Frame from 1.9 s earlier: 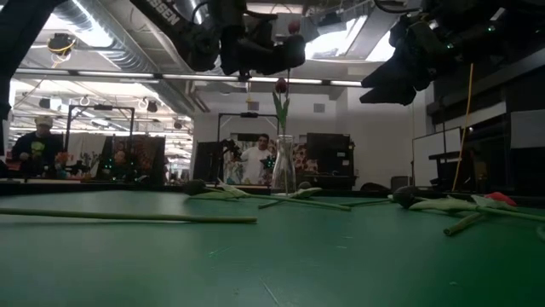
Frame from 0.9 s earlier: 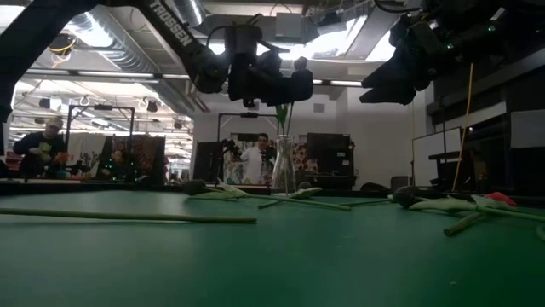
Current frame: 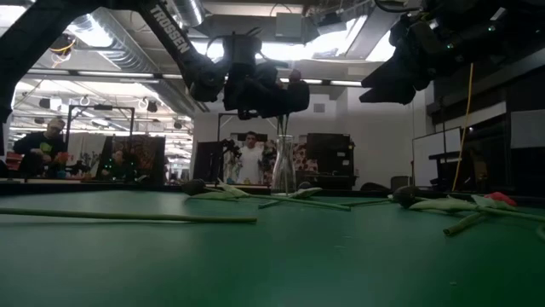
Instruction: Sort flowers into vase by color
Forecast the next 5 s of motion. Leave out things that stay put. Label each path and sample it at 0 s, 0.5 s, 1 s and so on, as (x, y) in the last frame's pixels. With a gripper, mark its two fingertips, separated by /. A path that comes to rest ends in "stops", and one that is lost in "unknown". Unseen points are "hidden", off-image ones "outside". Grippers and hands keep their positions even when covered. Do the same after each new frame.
red tulip with green stem: (434, 200) (434, 200) (434, 200) (434, 200) (434, 200) (434, 200) (434, 200) (438, 199) (454, 189) (471, 180) (466, 149)
bright red tulip with green stem: (482, 211) (482, 211) (482, 211) (482, 211) (482, 211) (482, 211) (482, 211) (481, 211) (474, 210) (468, 209) (464, 209)
dark purple tulip with green stem: (460, 207) (460, 207) (460, 207) (460, 207) (460, 207) (460, 207) (460, 207) (456, 207) (438, 204) (420, 202) (386, 203)
robot's left gripper: (291, 110)/(291, 110) (289, 113)/(292, 112) (286, 113)/(295, 112) (282, 111)/(296, 110) (293, 90)/(308, 88) (330, 54)/(348, 44) (348, 23)/(369, 2) (343, 45)/(366, 24) stops
robot's right gripper: (361, 86)/(360, 101) (361, 85)/(360, 101) (361, 85)/(360, 101) (361, 85)/(360, 101) (361, 86)/(360, 101) (407, 97)/(390, 122) (539, 132)/(471, 149) outside/(512, 232) outside/(527, 238) (532, 217)/(526, 216) (481, 147)/(479, 146)

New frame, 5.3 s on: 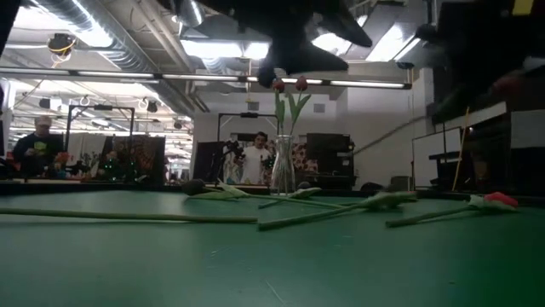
red tulip with green stem: (445, 109) (413, 85) (384, 78) (378, 77) (378, 78) (372, 81) (372, 83) (369, 83) stops
robot's left gripper: (348, 66)/(369, 46) (365, 85)/(377, 58) (371, 74)/(380, 43) (361, 94)/(372, 66) (356, 99)/(366, 72) (363, 88)/(371, 58) (364, 86)/(372, 55) (363, 88)/(371, 58) (362, 88)/(367, 71) (363, 87)/(363, 85) (363, 86)/(363, 86)
robot's right gripper: (458, 111)/(456, 110) (421, 81)/(419, 80) (388, 62)/(386, 61) (374, 52)/(372, 50) (384, 60)/(382, 58) (371, 50)/(369, 48) (369, 48)/(367, 46) (364, 43)/(362, 41) stops

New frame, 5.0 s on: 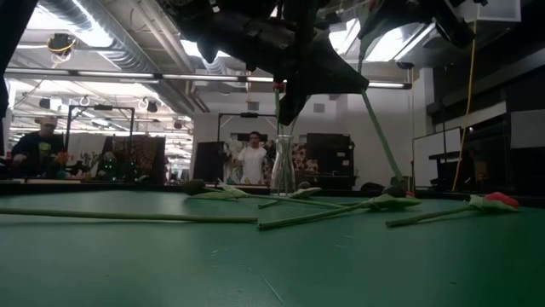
red tulip with green stem: (367, 84) (367, 84) (364, 88) (357, 101) (328, 81) (300, 61) (279, 53) (271, 61) (264, 68) (265, 66) (269, 63)
robot's left gripper: (363, 86)/(363, 86) (363, 87)/(364, 86) (359, 94)/(359, 93) (351, 103)/(352, 103) (325, 85)/(326, 85) (294, 49)/(294, 49) (279, 64)/(279, 64) (266, 75)/(266, 75) (267, 78)/(267, 78) (270, 71)/(270, 71) (275, 79)/(275, 79)
robot's right gripper: (364, 43)/(362, 41) (374, 54)/(354, 32) (378, 58)/(351, 28) (378, 58)/(352, 30) (398, 73)/(372, 49) (423, 97)/(397, 88) outside outside/(445, 9) outside/(445, 13) stops

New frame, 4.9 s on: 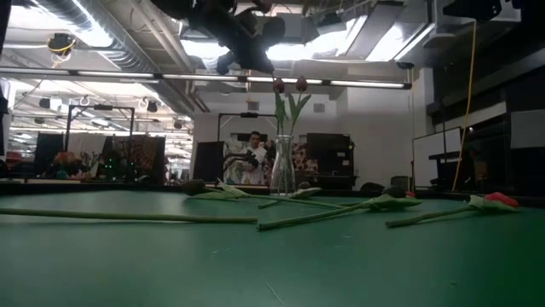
red tulip with green stem: (268, 61) (271, 74) (273, 82) (277, 93) (280, 104) (283, 111) (285, 116) (287, 124) stops
robot's left gripper: (273, 71)/(273, 71) (275, 90)/(275, 90) (276, 99)/(276, 99) (279, 109)/(279, 109) (283, 118)/(283, 118) (285, 123)/(285, 123) (284, 125)/(285, 125) (277, 132)/(286, 128) (281, 104)/(291, 98) (276, 85)/(288, 75) (279, 61)/(291, 46)
robot's right gripper: outside/(445, 14) (465, 2)/(446, 17) (465, 2)/(446, 17) (467, 10)/(448, 25) (468, 9)/(449, 25) (469, 12)/(449, 26) (469, 12)/(450, 27) (471, 11)/(451, 26) (474, 9)/(452, 26) (477, 34)/(450, 48) (483, 118)/(444, 115)

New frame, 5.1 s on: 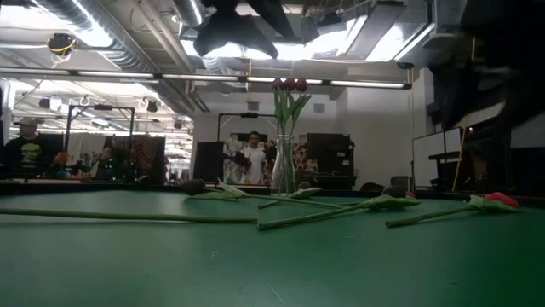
bright red tulip with green stem: (464, 209) (464, 209) (464, 209) (464, 209) (462, 200) (456, 147) (455, 52) (480, 20) (466, 13) (443, 6) (419, 2)
robot's left gripper: (277, 56)/(289, 40) (271, 40)/(282, 21) (268, 34)/(279, 15) (267, 35)/(278, 16) (267, 35)/(278, 16) (267, 35)/(278, 16) (265, 37)/(276, 19) (292, 22)/(305, 4) outside outside outside
robot's right gripper: (491, 137)/(447, 131) (484, 194)/(440, 182) (484, 200)/(440, 190) (483, 219)/(449, 209) (470, 215)/(467, 215) (443, 157)/(442, 157) (441, 55)/(440, 55) (474, 13)/(472, 12) (461, 2)/(459, 0) outside outside

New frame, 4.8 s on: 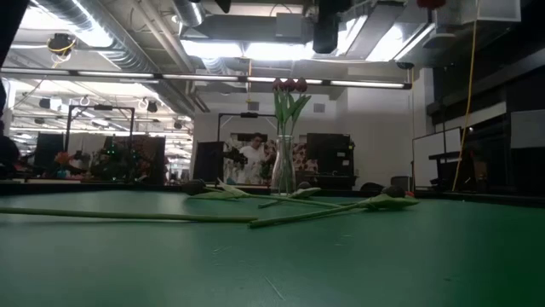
bright red tulip with green stem: (430, 3) (404, 1) (402, 1) hidden hidden hidden hidden hidden hidden hidden hidden

